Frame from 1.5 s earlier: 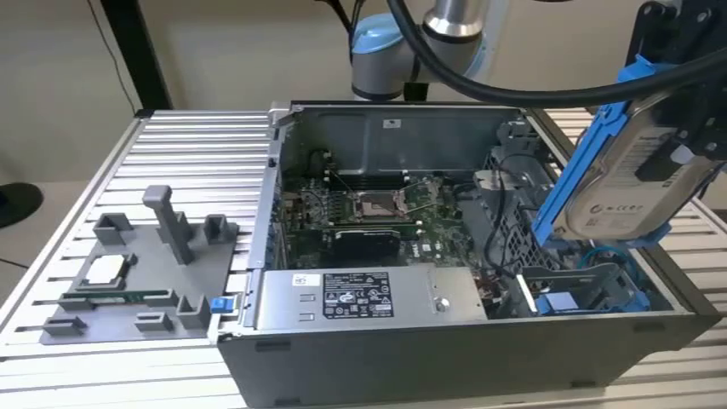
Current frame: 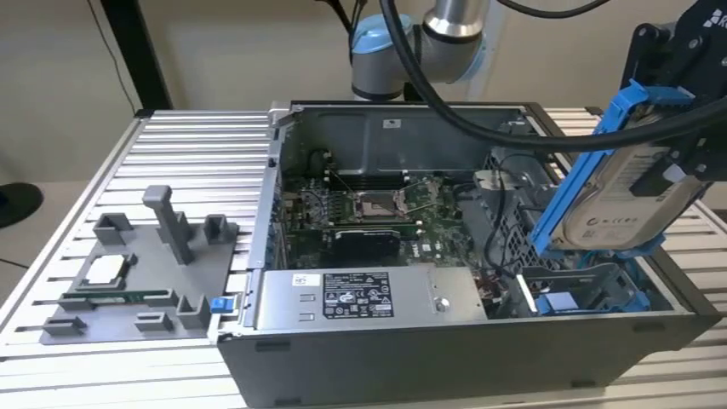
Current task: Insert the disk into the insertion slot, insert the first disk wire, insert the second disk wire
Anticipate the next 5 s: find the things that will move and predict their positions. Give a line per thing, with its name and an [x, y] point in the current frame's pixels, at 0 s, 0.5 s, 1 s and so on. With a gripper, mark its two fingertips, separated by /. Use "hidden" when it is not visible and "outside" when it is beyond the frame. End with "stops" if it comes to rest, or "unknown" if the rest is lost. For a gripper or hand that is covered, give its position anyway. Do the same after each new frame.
hard disk in blue caddy: [629, 176] [628, 180] [627, 183] [627, 186] [626, 188] [625, 188] [625, 189] [625, 189] [628, 191] stops
gripper: [633, 182]/[633, 182] [633, 186]/[633, 186] [633, 189]/[633, 189] [632, 191]/[632, 191] [631, 193]/[631, 193] [631, 194]/[631, 194] stops

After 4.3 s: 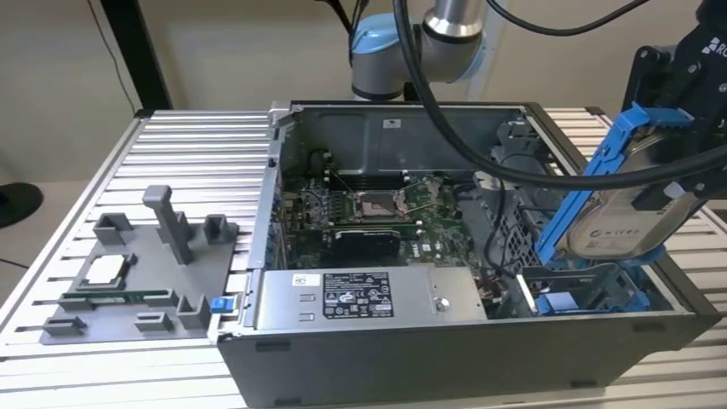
hard disk in blue caddy: [629, 192] [629, 195] [628, 197] [628, 199] [627, 201] [626, 202] [626, 203] [625, 204] [625, 204] [622, 208] [619, 212]
gripper: [635, 196]/[635, 196] [635, 197]/[635, 197] [633, 200]/[633, 200] [632, 204]/[632, 204] [632, 204]/[632, 204] [631, 206]/[631, 206] [630, 207]/[630, 207] [630, 208]/[630, 208] [630, 208]/[630, 208] [629, 211]/[629, 211] [625, 215]/[625, 215]

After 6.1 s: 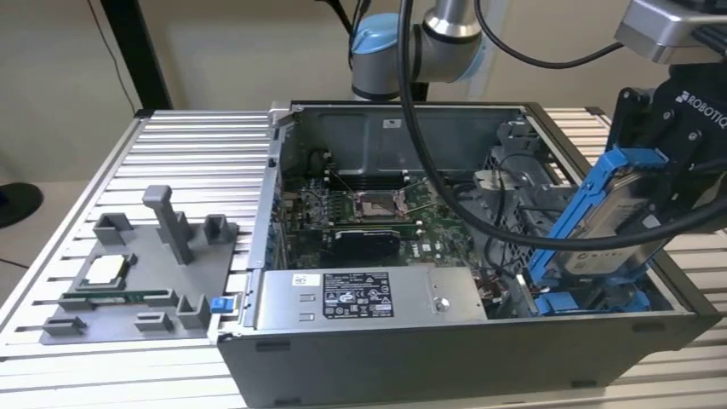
hard disk in blue caddy: [613, 220] [612, 223] [611, 226] [609, 229] [608, 232] [602, 239] [597, 245] [595, 248] [588, 257] [566, 286] [553, 307]
gripper: [619, 223]/[619, 223] [617, 225]/[617, 225] [616, 227]/[616, 227] [615, 230]/[615, 230] [613, 234]/[613, 234] [607, 239]/[607, 239] [603, 245]/[603, 245] [600, 250]/[600, 250] [600, 250]/[600, 250] [585, 206]/[636, 278] [593, 193]/[648, 266]

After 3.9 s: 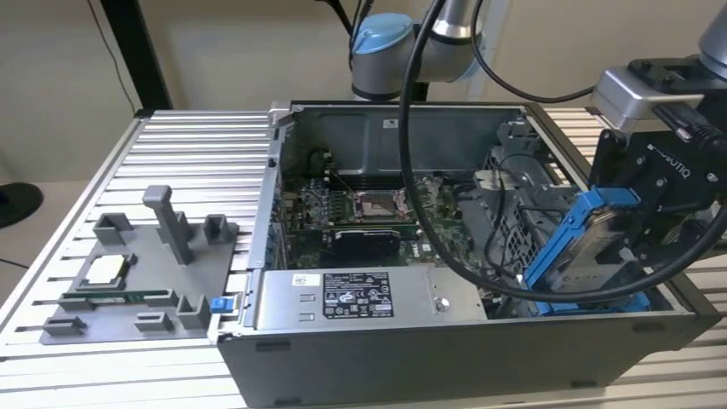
hard disk in blue caddy: [594, 250] [569, 282] [556, 303] stops
gripper: [600, 250]/[600, 250] [584, 207]/[635, 280] [592, 195]/[646, 268] [592, 187]/[645, 258] [584, 181]/[634, 248] [574, 177]/[621, 242] [568, 179]/[613, 244] [567, 181]/[609, 245] [566, 181]/[604, 246] stops

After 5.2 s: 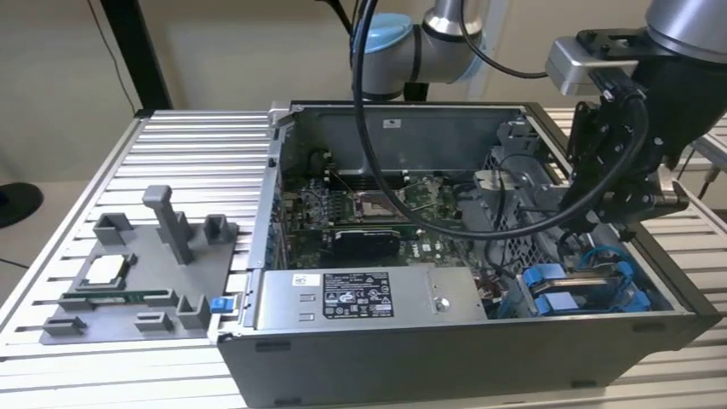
black disk wire: [560, 217] [558, 218] [558, 217] [558, 217] [560, 219] [566, 223] [568, 224] [570, 226] [572, 227] stops
gripper: [563, 179]/[599, 244] [563, 185]/[593, 242] [571, 217]/[571, 217] [571, 216]/[571, 216] [573, 219]/[573, 219] [584, 228]/[584, 228] [591, 233]/[591, 233] [594, 236]/[594, 236] [598, 239]/[598, 239] [604, 243]/[604, 243] [608, 248]/[608, 248]

